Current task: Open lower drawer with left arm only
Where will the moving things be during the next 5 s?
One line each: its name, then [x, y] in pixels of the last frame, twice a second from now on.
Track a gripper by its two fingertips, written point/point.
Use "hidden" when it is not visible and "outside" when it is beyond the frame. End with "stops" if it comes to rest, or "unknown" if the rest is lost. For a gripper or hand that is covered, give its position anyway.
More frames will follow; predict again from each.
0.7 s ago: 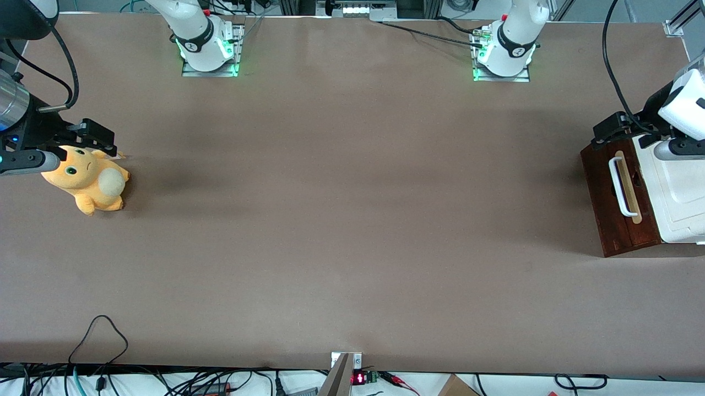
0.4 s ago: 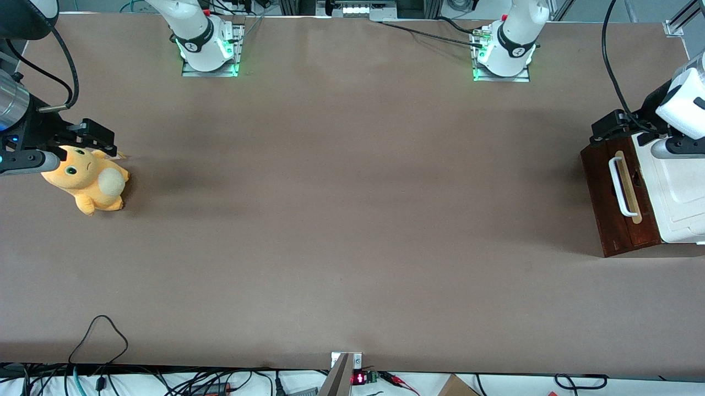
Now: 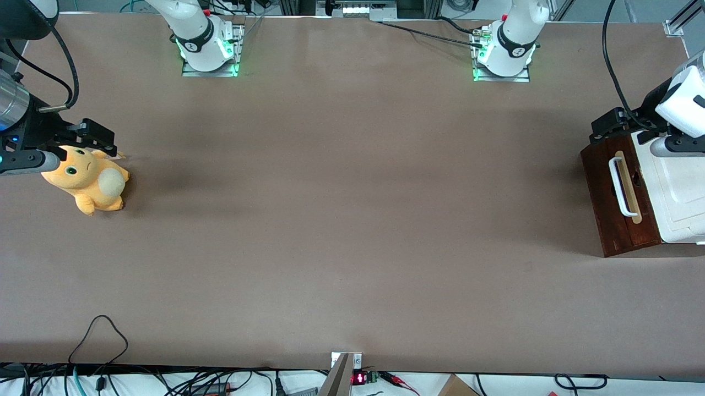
gripper: [592, 142]/[637, 141] [596, 144]/[642, 141] [583, 164]/[630, 151] [570, 170]/[609, 158] [577, 173]/[616, 165] [589, 188]/[619, 181] [607, 192]/[634, 183] [613, 189]/[632, 181] [619, 187]/[632, 181] stops

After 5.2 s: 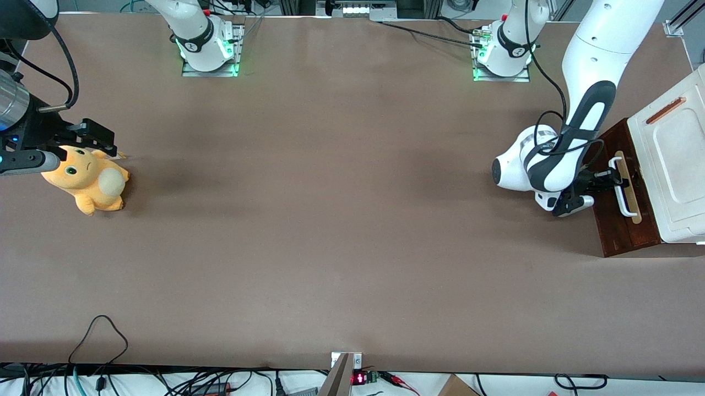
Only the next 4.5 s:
wooden drawer with white handle: [630, 187] [622, 187] [615, 187] stops
gripper: [624, 185]/[629, 183] [610, 188]/[615, 186] [592, 190]/[597, 188] [573, 193]/[579, 190] [553, 197]/[576, 189] [536, 198]/[571, 189] [541, 186]/[583, 179] [566, 168]/[609, 167] stops

